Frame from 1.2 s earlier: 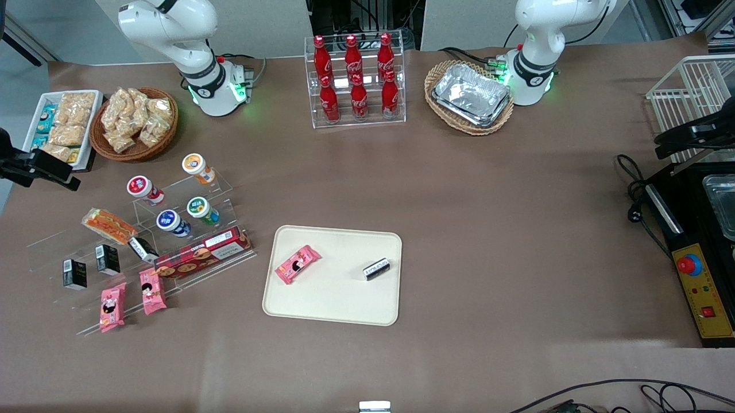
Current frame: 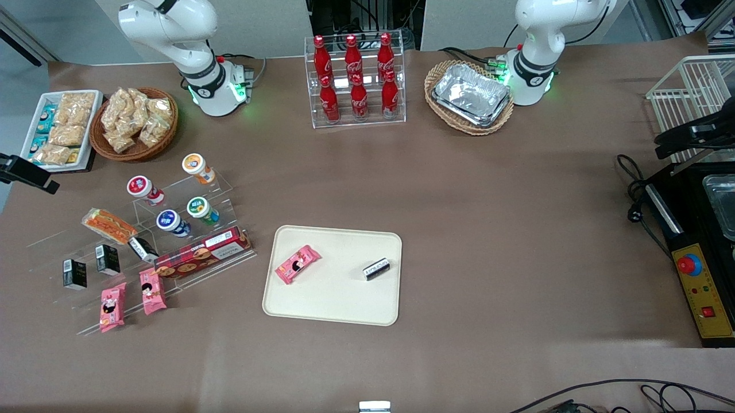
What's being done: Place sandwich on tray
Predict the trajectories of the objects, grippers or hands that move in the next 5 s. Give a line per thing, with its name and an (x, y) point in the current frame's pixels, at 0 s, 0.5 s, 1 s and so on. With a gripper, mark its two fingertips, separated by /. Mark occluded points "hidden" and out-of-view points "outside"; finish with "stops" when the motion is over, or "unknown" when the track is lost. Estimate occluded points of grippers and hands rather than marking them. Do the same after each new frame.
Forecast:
wrapped sandwich: (109, 225) (109, 225) (109, 225) (109, 225) (109, 225) (109, 225) (108, 227) (104, 235) (85, 236) (112, 243) (198, 259)
black robot gripper: (57, 189)/(53, 184) (50, 202)/(60, 185) (43, 215)/(66, 187) (42, 225)/(75, 190) (57, 231)/(87, 198) (72, 237)/(100, 205) (85, 241)/(107, 213) (90, 237)/(100, 221) (67, 238)/(82, 220) (93, 247)/(109, 227) (184, 265)/(198, 246)

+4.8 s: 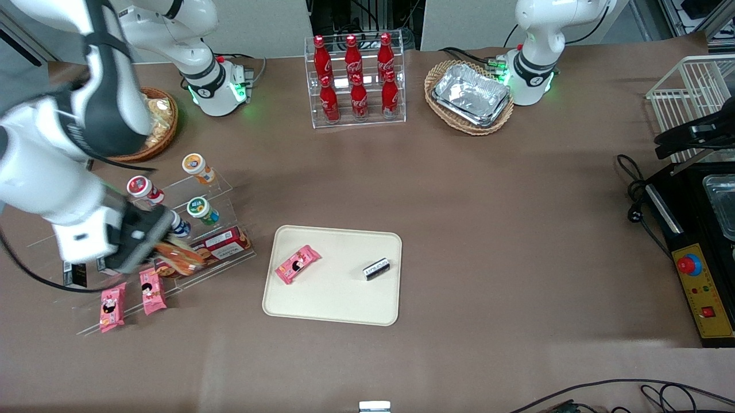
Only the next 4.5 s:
wrapped sandwich: (178, 255) (243, 267) (308, 280) (332, 294) (331, 300) stops
black robot gripper: (163, 262)/(178, 241) (234, 274)/(244, 257) (305, 287)/(310, 272) (328, 300)/(333, 286) (327, 306)/(331, 291) (321, 312)/(330, 287) (301, 308)/(325, 274) (260, 268)/(293, 233) (192, 216)/(221, 198) (129, 196)/(149, 193)

